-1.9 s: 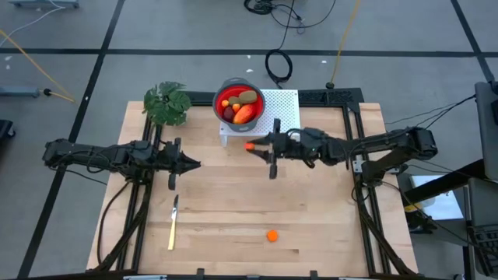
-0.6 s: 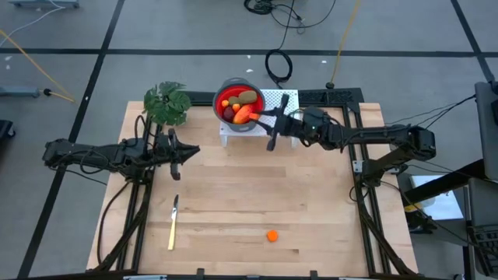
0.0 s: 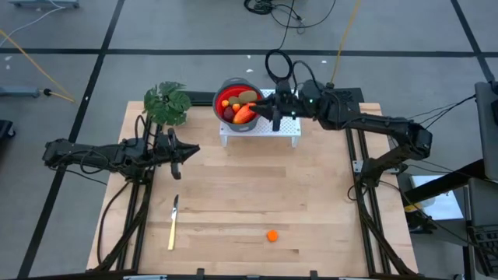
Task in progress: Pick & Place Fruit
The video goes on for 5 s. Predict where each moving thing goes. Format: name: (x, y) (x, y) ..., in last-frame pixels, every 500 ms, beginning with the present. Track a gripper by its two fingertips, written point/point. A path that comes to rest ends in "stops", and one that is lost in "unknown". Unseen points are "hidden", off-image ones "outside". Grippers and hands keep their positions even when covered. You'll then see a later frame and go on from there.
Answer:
small red-orange fruit: (252, 105) (254, 103) (253, 105) (250, 110) (250, 113) (250, 116) (249, 118) stops
robot's right gripper: (250, 106)/(250, 103) (253, 100)/(253, 98) (249, 108)/(250, 104) (246, 112)/(247, 108) (247, 115)/(248, 109) (245, 121)/(246, 113) (247, 170)/(247, 169) (264, 222)/(264, 222) (282, 237)/(282, 236) (281, 244)/(276, 238) (276, 244)/(265, 233)

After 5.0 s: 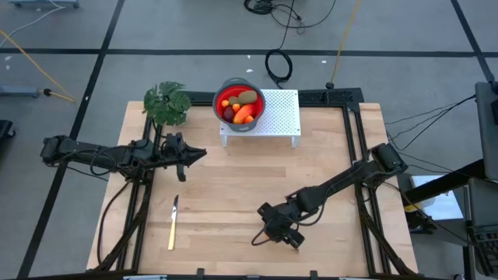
orange tangerine: (272, 235) (272, 235) (272, 235) (258, 215) (248, 183) (238, 152) (230, 136) (228, 145) (230, 149) stops
robot's left gripper: (207, 151)/(207, 152) (207, 152)/(207, 153) (207, 152)/(207, 153) (206, 151)/(207, 152) (206, 162)/(205, 163) (205, 155)/(203, 161) (211, 146)/(209, 160) (220, 139)/(221, 153) (229, 140)/(229, 155) (233, 145)/(233, 160) (233, 143)/(233, 157)
robot's right gripper: (276, 244)/(265, 233) (276, 243)/(266, 233) (273, 241)/(268, 235) (258, 221)/(256, 215) (232, 177)/(234, 170) (229, 143)/(232, 136) (228, 140)/(231, 133) (226, 148)/(229, 141) (228, 151)/(231, 144) stops

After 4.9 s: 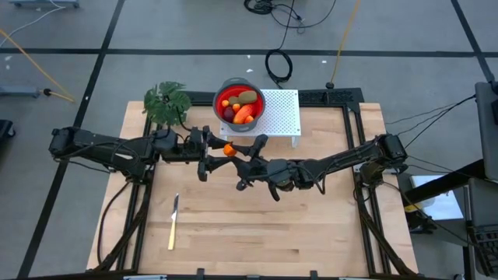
orange tangerine: (230, 150) (230, 150) (231, 147) (231, 130) (232, 110) (235, 93) (234, 86) (233, 90) (233, 95) stops
robot's left gripper: (233, 144)/(233, 158) (234, 147)/(233, 153) (234, 146)/(233, 152) (231, 127)/(232, 132) (231, 107)/(233, 113) (237, 91)/(239, 96) (235, 84)/(238, 88) (235, 89)/(238, 92) (233, 93)/(237, 96) (231, 92)/(238, 97) (222, 84)/(231, 91)
robot's right gripper: (228, 152)/(231, 145) (228, 153)/(231, 144) (230, 150)/(236, 138) (230, 153)/(238, 139) (245, 146)/(248, 140) (262, 148)/(262, 148) (285, 145)/(285, 145) (297, 142)/(297, 142) stops

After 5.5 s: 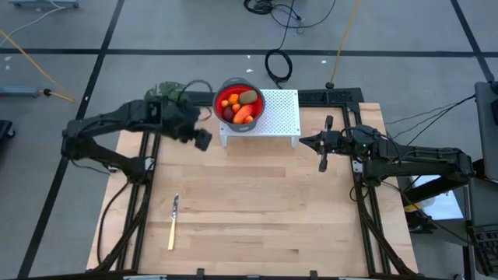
knife with yellow handle: (174, 222) (174, 222) (174, 222) (174, 222) (174, 222) (174, 222) (175, 222) (179, 221) (197, 209) (219, 192) (242, 157)
robot's left gripper: (202, 133)/(212, 137) (189, 172)/(200, 176) (177, 198)/(188, 201) (169, 214)/(181, 214) (168, 222)/(180, 222) (170, 232)/(181, 232) (168, 235)/(177, 235) (176, 232)/(178, 232) (191, 225)/(194, 225) (219, 208)/(221, 209) (243, 172)/(244, 173)
robot's right gripper: (299, 139)/(299, 139) (299, 139)/(299, 139) (299, 141)/(299, 141) (299, 142)/(299, 142) (299, 142)/(299, 142) (299, 143)/(299, 143) (299, 146)/(299, 146) (299, 146)/(299, 146) (300, 154)/(300, 154) (302, 167)/(302, 167) (284, 179)/(284, 179)

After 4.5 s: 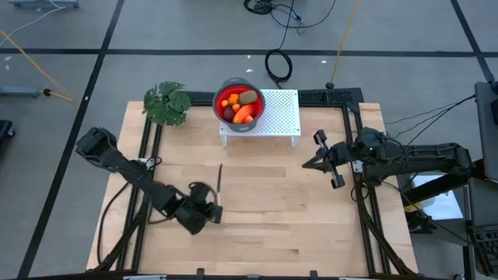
knife with yellow handle: (217, 194) (240, 159) (245, 148) (247, 142) (245, 143) (241, 146) stops
robot's left gripper: (218, 210)/(219, 211) (242, 175)/(244, 176) (245, 152)/(247, 154) (249, 153)/(251, 155) (249, 154)/(251, 155) (248, 153)/(250, 154) (247, 156)/(249, 158) (249, 159)/(251, 160) (250, 159)/(252, 161) (250, 161)/(252, 162) (250, 163)/(255, 167)
robot's right gripper: (302, 165)/(302, 165) (285, 179)/(285, 179) (275, 165)/(275, 164) (259, 160)/(260, 150) (255, 158)/(256, 147) (243, 160)/(244, 148) (245, 158)/(247, 147) (244, 158)/(246, 147) (245, 157)/(246, 152) (245, 157)/(246, 155) (247, 156)/(248, 155)

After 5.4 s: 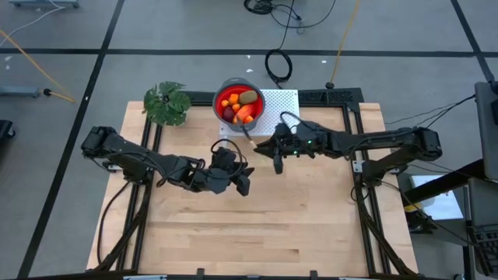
knife with yellow handle: (251, 141) (278, 118) (284, 109) (283, 107) (283, 106) (284, 107) (284, 109) (285, 110) (285, 110) (284, 113) (279, 116)
robot's left gripper: (249, 164)/(254, 168) (249, 169)/(253, 175) (250, 176)/(254, 181) (250, 176)/(254, 181) (251, 178)/(253, 185) (251, 178)/(253, 185) (251, 177)/(253, 185) (251, 177)/(252, 184) (252, 178)/(252, 185) stops
robot's right gripper: (254, 149)/(254, 148) (277, 127)/(278, 126) (284, 115)/(285, 115) (282, 114)/(283, 114) (282, 114)/(282, 114) (282, 116)/(283, 116) (283, 117)/(284, 117) (285, 118)/(287, 118) (286, 117)/(287, 117) stops

